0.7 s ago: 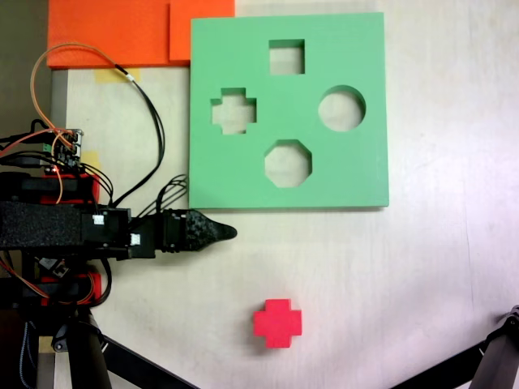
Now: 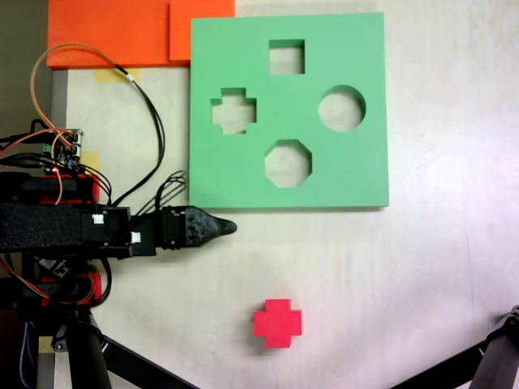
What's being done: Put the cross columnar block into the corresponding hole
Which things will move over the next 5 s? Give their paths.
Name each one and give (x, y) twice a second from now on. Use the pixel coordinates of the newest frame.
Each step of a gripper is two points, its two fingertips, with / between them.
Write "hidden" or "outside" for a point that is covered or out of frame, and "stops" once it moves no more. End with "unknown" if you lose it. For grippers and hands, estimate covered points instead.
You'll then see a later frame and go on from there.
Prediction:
red cross-shaped block: (278, 323) (278, 323) (278, 323) (278, 323) (278, 323) (278, 323) (278, 323) (278, 323) (279, 314) (280, 290) (266, 178)
gripper: (227, 226)/(192, 230) (227, 223)/(192, 227) (213, 270)/(189, 253) (201, 282)/(175, 253) (262, 332)/(203, 262) (292, 343)/(235, 275) (293, 341)/(240, 278) (278, 327)/(242, 282) (271, 317)/(237, 276) (279, 291)/(239, 254) (275, 188)/(223, 169)

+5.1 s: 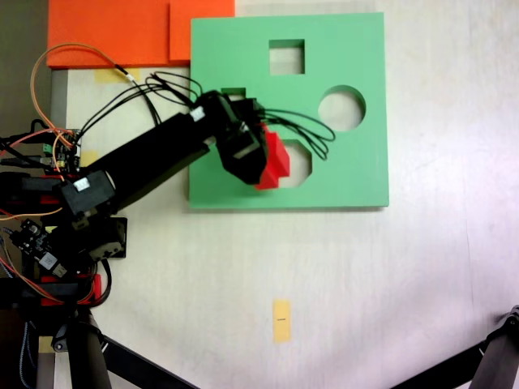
red cross-shaped block: (263, 156) (242, 114) (233, 98) (230, 97) (229, 98) (230, 103) stops
gripper: (272, 164)/(219, 149) (254, 113)/(200, 109) (251, 112)/(198, 108) (247, 107)/(194, 104) (247, 107)/(194, 105) (249, 110)/(197, 108) (272, 107)/(193, 104) (283, 79)/(208, 92) (295, 182)/(235, 179) (294, 222)/(251, 215) (248, 229)/(211, 230)

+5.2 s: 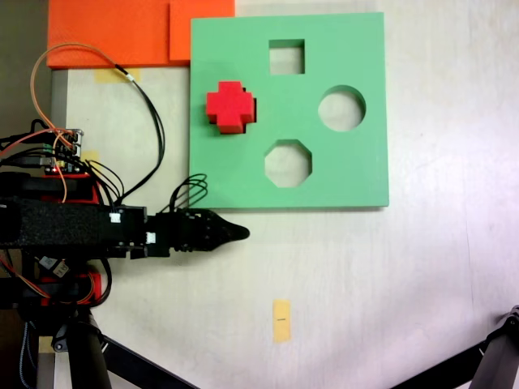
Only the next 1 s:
gripper: (235, 230)/(198, 232) (226, 225)/(192, 230) (226, 225)/(192, 230)

